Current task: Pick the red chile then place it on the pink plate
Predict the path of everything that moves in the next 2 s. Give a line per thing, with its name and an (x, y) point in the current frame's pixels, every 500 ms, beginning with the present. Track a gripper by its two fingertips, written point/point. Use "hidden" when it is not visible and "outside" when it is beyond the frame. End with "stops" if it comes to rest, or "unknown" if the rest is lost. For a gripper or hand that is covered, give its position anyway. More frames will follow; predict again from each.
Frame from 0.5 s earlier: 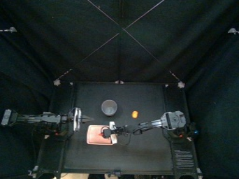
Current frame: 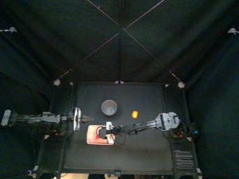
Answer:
right gripper: (98, 130)/(99, 138) (109, 120)/(108, 127) (137, 117)/(136, 124) (147, 117)/(147, 123) (147, 117)/(147, 123)

